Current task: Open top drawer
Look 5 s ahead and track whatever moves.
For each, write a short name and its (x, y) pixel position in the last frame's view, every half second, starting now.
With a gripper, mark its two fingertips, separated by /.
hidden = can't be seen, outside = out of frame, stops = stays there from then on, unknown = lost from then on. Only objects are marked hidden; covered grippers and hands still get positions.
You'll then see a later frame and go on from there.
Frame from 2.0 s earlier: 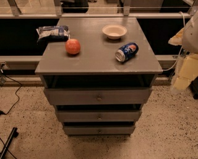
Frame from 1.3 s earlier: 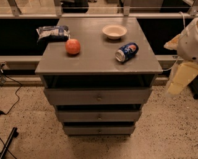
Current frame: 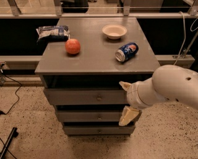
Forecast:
gray top drawer: (98, 91) (98, 91) (98, 91) (98, 91) (98, 91) (98, 91) (98, 91) (98, 92) (98, 93) (98, 95) (98, 96)
robot gripper: (119, 83)/(120, 125) (118, 84)/(119, 125) (118, 84)/(121, 124) (120, 83)/(124, 121) (121, 83)/(127, 118) (123, 84)/(127, 114) (124, 84)/(127, 110) (125, 85)/(127, 110) (127, 89)/(129, 116) (128, 95)/(130, 122) (126, 103)/(129, 127)

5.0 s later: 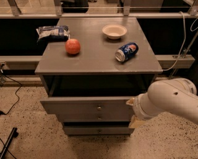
gray top drawer: (98, 96) (98, 96) (98, 96) (98, 96) (98, 96) (98, 98) (98, 105) (98, 107) stops
robot gripper: (126, 103)/(129, 127) (125, 98)/(128, 126) (120, 94)/(124, 121) (118, 92)/(122, 117) (119, 93)/(122, 117) (120, 98)/(122, 119) (122, 111)/(123, 128) (123, 107)/(125, 130) (121, 102)/(124, 124) (119, 97)/(121, 113) (119, 101)/(120, 107)

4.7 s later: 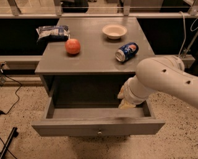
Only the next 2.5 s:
gray top drawer: (98, 107) (98, 107) (98, 107) (98, 108) (98, 111) (98, 112)
robot gripper: (118, 97)/(119, 108) (119, 103)/(120, 107) (121, 109)/(122, 112) (123, 115)/(123, 118) (123, 122)/(124, 125) (126, 121)/(127, 125)

